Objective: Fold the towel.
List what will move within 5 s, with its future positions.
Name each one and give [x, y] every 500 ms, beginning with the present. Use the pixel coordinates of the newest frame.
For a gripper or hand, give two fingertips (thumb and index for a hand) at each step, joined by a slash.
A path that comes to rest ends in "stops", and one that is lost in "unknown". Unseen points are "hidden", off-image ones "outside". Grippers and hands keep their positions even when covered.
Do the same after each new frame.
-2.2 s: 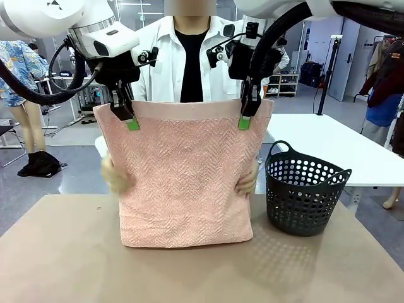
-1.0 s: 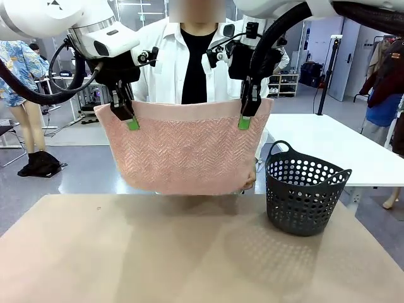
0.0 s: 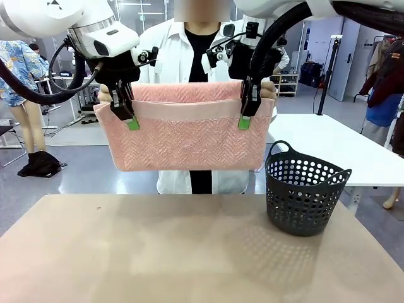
pink towel: [186, 129] [185, 142] [185, 143] [186, 142] [188, 140] [194, 140] [182, 163] [177, 222] [176, 218] [179, 216] [185, 216]
hand on the left: [114, 87]/[116, 95] [110, 98]/[85, 118] [106, 103]/[100, 118] [105, 105]/[111, 118] [108, 104]/[115, 117] [116, 101]/[121, 114] [118, 139]/[110, 152] [128, 206]/[109, 219] [132, 211]/[115, 218] [156, 201]/[146, 209] [194, 184]/[191, 198]
hand on the right: [260, 83]/[258, 92] [268, 101]/[284, 116] [268, 103]/[271, 112] [267, 103]/[263, 112] [265, 102]/[261, 114] [270, 101]/[266, 114] [247, 143]/[254, 155] [223, 206]/[243, 227] [221, 208]/[238, 222] [214, 206]/[227, 218] [205, 200]/[213, 214]
robot's left gripper: [136, 128]/[136, 127] [136, 128]/[136, 127] [136, 128]/[137, 127] [136, 130]/[137, 125] [132, 125]/[136, 110] [111, 91]/[112, 72] [28, 63]/[21, 49] outside outside outside outside
robot's right gripper: [243, 128]/[243, 129] [243, 128]/[243, 129] [243, 128]/[243, 129] [242, 126]/[243, 130] [243, 115]/[244, 128] [267, 90]/[266, 99] [335, 73]/[334, 76] [390, 71]/[384, 72] [392, 72]/[384, 72] stops

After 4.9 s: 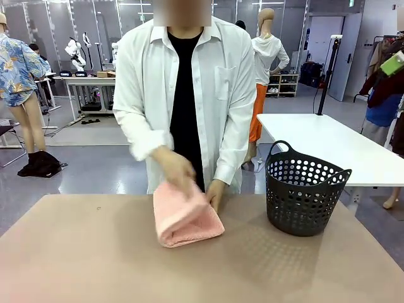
pink towel: [185, 216] [184, 218] [187, 217] [189, 227] [196, 253] stops
black perforated basket: [304, 191] [304, 191] [304, 191] [304, 191] [304, 191] [304, 191] [304, 192] [290, 143] [313, 119] [317, 121] [319, 122]
hand on the left: [193, 182]/[190, 196] [198, 192]/[197, 206] [194, 188]/[193, 205] [181, 208]/[165, 224] [176, 223]/[158, 242] [160, 204]/[148, 217] [181, 185]/[175, 194] [239, 172]/[233, 175] [261, 181]/[254, 186] [277, 177]/[268, 181] [267, 184]/[257, 187]
hand on the right: [206, 201]/[213, 215] [202, 195]/[210, 210] [206, 201]/[215, 211] [201, 204]/[219, 220] [213, 216]/[232, 231] [236, 173]/[260, 183] [289, 151]/[303, 155] [292, 120]/[297, 131] [297, 100]/[292, 107] [299, 103]/[295, 110] [291, 115]/[292, 123]
robot's left gripper: outside outside outside outside outside outside outside outside [5, 87]/outside [77, 159]/[69, 164] [127, 199]/[118, 207]

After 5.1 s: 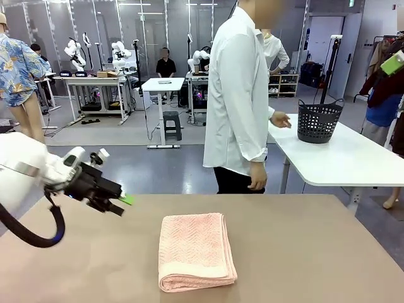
pink towel: [196, 252] [196, 252] [196, 252] [196, 252] [197, 252] [182, 244] [167, 236] [137, 230] [85, 229] [52, 231] [45, 235]
hand on the left: [263, 186]/[254, 189] [283, 179]/[275, 184] [269, 188]/[259, 192] [271, 169]/[263, 172] [262, 162]/[254, 167] [263, 162]/[254, 167] [263, 163]/[255, 167] [265, 164]/[257, 168] [269, 166]/[260, 169] [265, 167]/[256, 171] [260, 168]/[249, 171]
robot's left gripper: [135, 206]/[126, 214] [158, 220]/[150, 231] [163, 229]/[154, 241] [171, 239]/[167, 244] [174, 242]/[174, 242] [175, 241]/[174, 242] [168, 231]/[167, 233] [117, 214]/[117, 216] [69, 211]/[69, 213] [31, 214]/[31, 216] [24, 210]/[23, 223]

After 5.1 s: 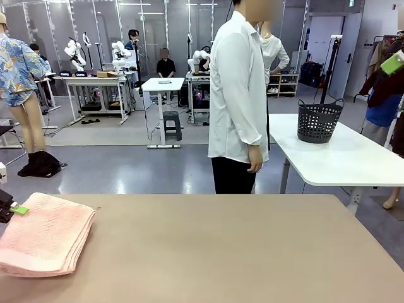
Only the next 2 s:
pink towel: [44, 235] [43, 239] [42, 243] stops
hand on the left: [259, 168]/[248, 171] [262, 165]/[252, 168] [266, 162]/[257, 165] stops
robot's left gripper: [24, 210]/[23, 222] [22, 205]/[21, 219] [8, 190]/[6, 204] stops

